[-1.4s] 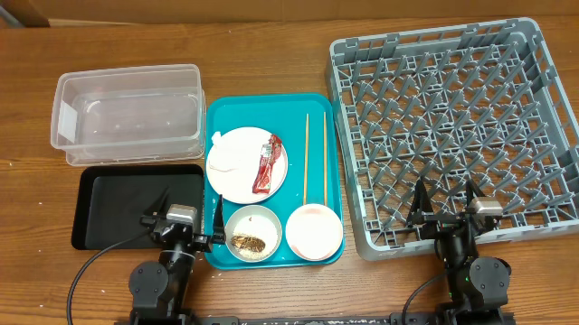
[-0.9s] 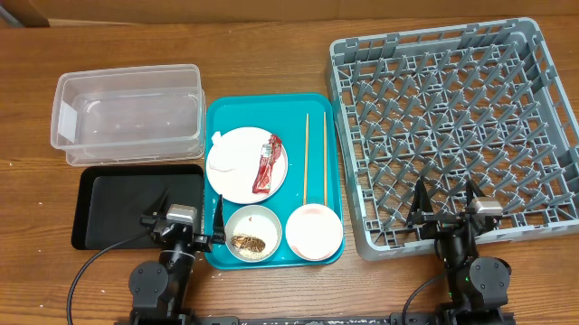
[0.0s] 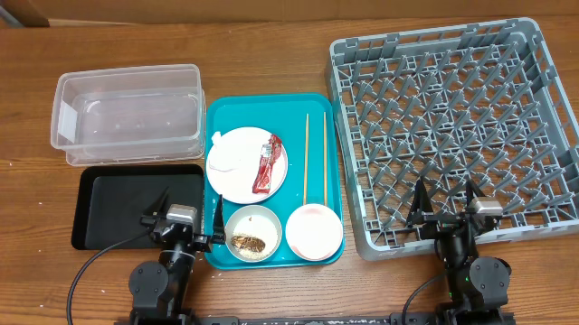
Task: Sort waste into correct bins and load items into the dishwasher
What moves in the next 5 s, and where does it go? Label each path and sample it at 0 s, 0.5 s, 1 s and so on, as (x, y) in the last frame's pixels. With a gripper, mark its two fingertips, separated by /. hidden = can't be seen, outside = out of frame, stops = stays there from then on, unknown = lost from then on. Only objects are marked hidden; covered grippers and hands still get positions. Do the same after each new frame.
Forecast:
white cup: (314, 231) (314, 231) (314, 231) (314, 231) (314, 232) (312, 226) (303, 182) (287, 150) (316, 152) (357, 164) (388, 175)
robot's left gripper: (170, 188)/(219, 197) (170, 188)/(219, 197) (190, 183)/(237, 202) (193, 165)/(240, 186) (256, 189)/(286, 193) (301, 231)/(311, 236) (282, 167)/(282, 167) (271, 151)/(271, 151) (272, 147)/(272, 147) (262, 159)/(275, 145) (236, 159)/(261, 146)
robot's right gripper: (421, 182)/(469, 181) (421, 182)/(468, 181) (397, 192)/(438, 180) (406, 189)/(450, 177) (383, 159)/(423, 157) (381, 159)/(420, 158) (372, 154)/(400, 149) (298, 153)/(317, 133) (289, 162)/(295, 137) (303, 162)/(316, 147) (386, 187)/(416, 192)

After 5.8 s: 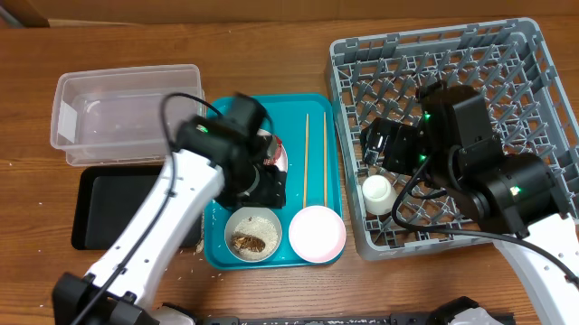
light grey bowl: (253, 233) (253, 233) (243, 216) (207, 188) (164, 176) (162, 177) (196, 199) (239, 227) (255, 238) stops
brown food scrap: (248, 243) (248, 243) (238, 222) (199, 205) (149, 210) (149, 210) (149, 210) (149, 210) hidden hidden hidden
white rice: (255, 236) (255, 236) (243, 220) (206, 200) (162, 203) stops
robot's left gripper: (251, 200)/(283, 201) (263, 225)/(283, 220) (272, 230)/(272, 230) (203, 170)/(203, 170) (153, 164)/(153, 164) (153, 164)/(153, 164) (165, 167)/(165, 167) (258, 231)/(260, 231) (239, 211)/(270, 211) (218, 157)/(250, 152) (239, 158)/(239, 158)
robot's right gripper: (364, 136)/(413, 147) (361, 142)/(409, 152) (361, 143)/(409, 153) (361, 143)/(409, 154) (362, 147)/(411, 157) stops

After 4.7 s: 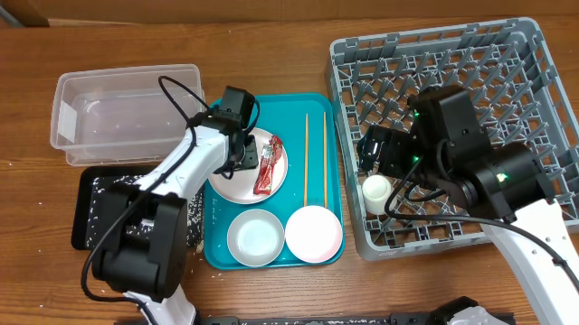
red wrapper: (267, 164) (267, 164) (267, 164) (267, 164) (246, 146) (156, 106) (147, 101) stops
robot's left gripper: (229, 164)/(246, 161) (219, 116)/(219, 116) (175, 113)/(200, 104) (264, 150)/(283, 155) (258, 144)/(258, 144) (149, 107)/(169, 99) (196, 124)/(253, 123) (230, 99)/(289, 120) (138, 95)/(208, 117) (157, 157)/(216, 174) (173, 186)/(227, 204)

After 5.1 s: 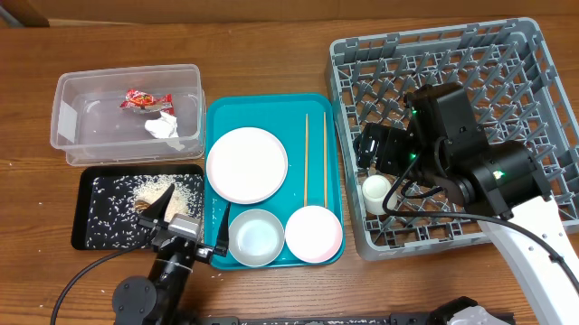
pink bowl: (313, 234) (313, 234) (313, 234) (313, 234) (313, 234) (313, 234) (313, 234) (304, 230) (325, 171) (381, 111) (431, 106)
light grey bowl: (255, 237) (255, 237) (255, 237) (255, 237) (255, 237) (255, 237) (255, 237) (236, 236) (231, 236) stops
robot's left gripper: (175, 186)/(228, 204) (189, 190)/(236, 207) stops
robot's right gripper: (357, 146)/(405, 156) (357, 146)/(405, 156) (356, 144)/(404, 155) (270, 187)/(303, 184) (280, 213)/(307, 205) (312, 214)/(334, 197) (309, 220)/(324, 205) (321, 214)/(321, 214) (339, 163)/(339, 163) (433, 116)/(433, 116) (466, 109)/(466, 109)

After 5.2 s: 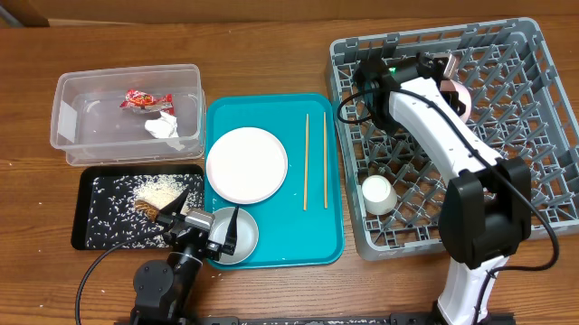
pink bowl: (451, 104) (457, 103) (449, 105) (446, 105) (454, 101) (454, 100) (436, 114) (418, 131) (413, 134) stops
light grey bowl: (231, 236) (231, 236) (231, 236) (231, 236) (231, 236) (231, 236) (231, 236) (231, 236) (231, 236) (234, 231) (240, 222)
robot's right gripper: (466, 110)/(466, 110) (473, 108)/(473, 108) (450, 108)/(450, 108) (471, 109)/(472, 109) (469, 104)/(469, 104) (466, 104)/(466, 104) (441, 118)/(450, 115) (383, 132)/(396, 130) (279, 150)/(298, 148) (247, 230)/(268, 225) (268, 223)/(268, 223)

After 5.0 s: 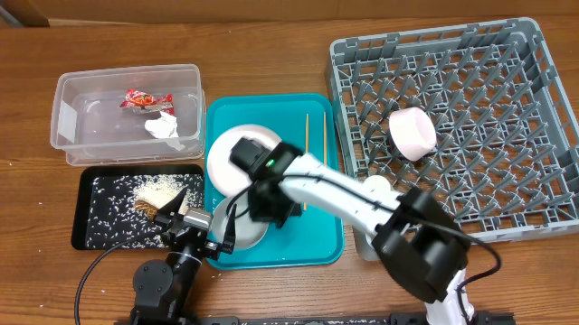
light grey bowl: (240, 222) (315, 142) (415, 125) (495, 116) (481, 119) (472, 118) (482, 121) (482, 125) (480, 125) (490, 119) (510, 111)
white plate: (247, 162) (257, 135) stops
robot's right gripper: (268, 223)/(268, 223) (349, 147)/(350, 147) (511, 119)/(511, 119) (504, 127)/(504, 127) (487, 128)/(488, 128) (469, 133)/(476, 133) (469, 135)/(469, 135) (501, 96)/(523, 113) (489, 135)/(507, 152) (502, 148)/(502, 148) (549, 120)/(549, 120)

